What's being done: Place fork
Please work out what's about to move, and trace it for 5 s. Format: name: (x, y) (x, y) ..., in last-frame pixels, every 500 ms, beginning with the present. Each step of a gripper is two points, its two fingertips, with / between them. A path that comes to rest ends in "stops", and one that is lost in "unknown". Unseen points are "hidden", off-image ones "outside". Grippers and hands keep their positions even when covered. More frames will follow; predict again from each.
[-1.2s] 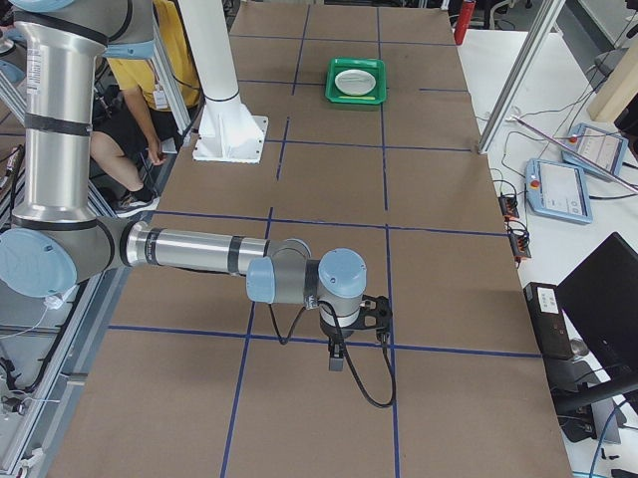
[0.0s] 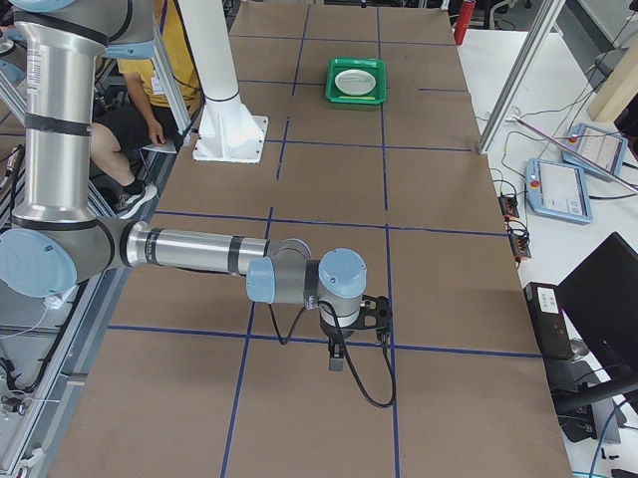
pale green plastic fork: (355, 81) (355, 81) (355, 81) (355, 81) (355, 81) (354, 80) (352, 79) (352, 77) (354, 71) (357, 65) (357, 65)
right gripper: outside (362, 63)/(362, 60) (361, 73)/(361, 70) (359, 79)/(359, 76) (357, 81)/(357, 79) (355, 81)/(355, 79) (353, 80)/(353, 78) (353, 77)/(353, 75) (356, 71)/(356, 69) (359, 65)/(359, 63) (360, 64)/(360, 62)

